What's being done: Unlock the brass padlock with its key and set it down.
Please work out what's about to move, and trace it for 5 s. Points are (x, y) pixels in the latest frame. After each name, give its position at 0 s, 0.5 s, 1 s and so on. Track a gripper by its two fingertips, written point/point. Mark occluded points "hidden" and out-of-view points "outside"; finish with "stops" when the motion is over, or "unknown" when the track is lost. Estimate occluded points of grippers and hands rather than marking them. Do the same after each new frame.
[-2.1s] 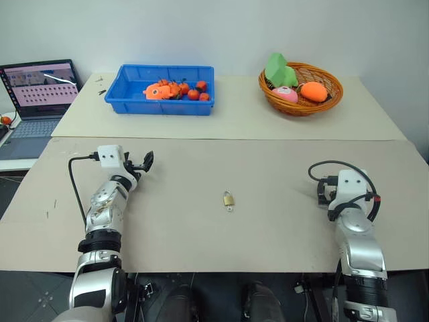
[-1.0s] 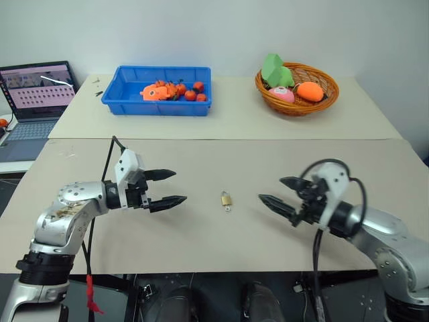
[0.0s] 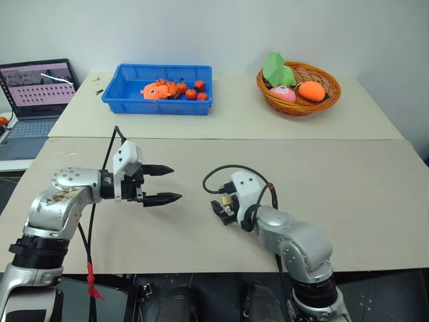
brass padlock: (227, 199) (227, 199) (226, 199) (228, 194) (236, 172) (193, 194) (178, 200) (180, 200) (182, 200) stops
small silver key: (228, 209) (228, 209) hidden hidden hidden hidden hidden hidden (192, 200) stops
left gripper: (182, 196)/(174, 170) (181, 190)/(173, 165) (181, 185)/(172, 161) (181, 181)/(172, 158) (184, 179)/(173, 157) (180, 177)/(167, 156) (179, 178)/(164, 156) (183, 182)/(171, 160) (185, 206)/(181, 181) (189, 211)/(189, 189) (190, 205)/(191, 194)
right gripper: (212, 202)/(227, 187) (215, 203)/(228, 193) (219, 201)/(230, 195) (225, 195)/(232, 192) (234, 176)/(240, 171) (193, 199)/(196, 191) (178, 205)/(180, 197) (188, 202)/(192, 182) (220, 192)/(232, 177) (242, 169)/(261, 161) (246, 168)/(265, 160)

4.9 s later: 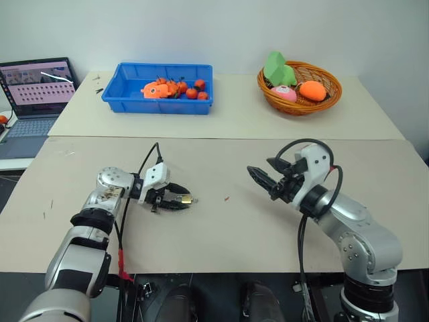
brass padlock: (185, 199) (186, 198) (188, 195) (192, 171) (192, 174) (188, 173) (190, 180) (193, 179) stops
small silver key: (195, 200) (196, 199) (197, 195) (202, 172) (202, 176) (200, 174) (200, 180) (204, 180) stops
left gripper: (189, 206)/(190, 194) (192, 203)/(192, 196) (194, 199)/(193, 192) (198, 177)/(196, 168) (198, 180)/(197, 171) (195, 179)/(194, 170) (196, 186)/(194, 176) (200, 185)/(198, 176) stops
right gripper: (247, 167)/(266, 159) (244, 170)/(263, 162) (237, 178)/(257, 170) (241, 195)/(257, 177) (235, 187)/(237, 168) (208, 190)/(206, 174) (206, 190)/(204, 174) (206, 185)/(204, 169) (207, 179)/(206, 172) (208, 179)/(207, 174) (209, 180)/(207, 177)

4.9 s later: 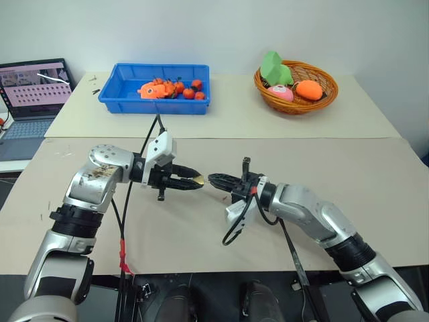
right gripper: (209, 180)/(208, 176) (206, 180)/(206, 178) (204, 181)/(205, 179) (199, 185)/(199, 173) (207, 177)/(207, 166) (212, 182)/(211, 172) (203, 182)/(202, 172) (196, 183)/(194, 174) stops

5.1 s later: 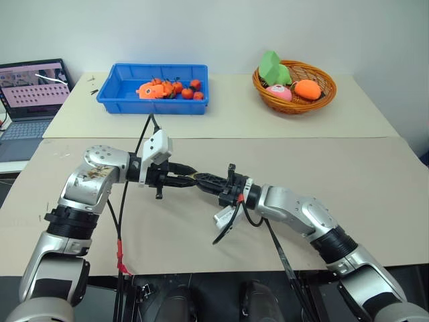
brass padlock: (192, 176) (190, 176) (196, 169) (204, 160) (198, 162) (199, 166) (197, 172) (199, 171) (200, 172) (203, 174) (204, 187)
left gripper: (198, 182)/(198, 172) (201, 187)/(199, 161) (193, 180)/(190, 165) (183, 172)/(180, 172) (197, 175)/(194, 176) (196, 170)/(194, 172) (195, 170)/(192, 172) (196, 169)/(193, 171) (198, 169)/(195, 171) (196, 166)/(194, 168) (189, 150)/(186, 152)
right gripper: (194, 180)/(193, 175) (194, 179)/(193, 174) (200, 172)/(200, 167) (207, 164)/(208, 158) (201, 166)/(202, 160) (202, 170)/(203, 164) (201, 176)/(202, 170) (202, 175)/(203, 169) (203, 175)/(204, 170) (205, 177)/(206, 171) (206, 189)/(206, 184)

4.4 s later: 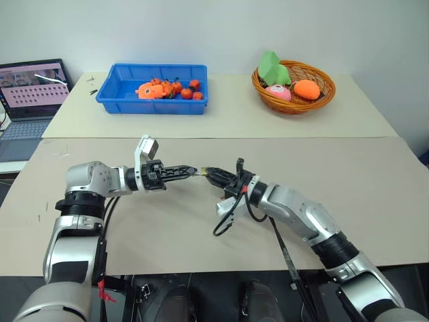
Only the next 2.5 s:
brass padlock: (202, 172) (203, 185) (204, 198) (206, 209) (211, 208) (214, 207)
left gripper: (198, 170)/(195, 172) (191, 153)/(188, 155) (183, 136)/(180, 138) (178, 119)/(174, 121) (181, 121)/(178, 124) (176, 128)/(172, 130)
right gripper: (205, 174)/(206, 169) (206, 187)/(206, 181) (206, 199)/(206, 193) (208, 210)/(208, 205) (229, 219)/(228, 207) (249, 223)/(253, 207)

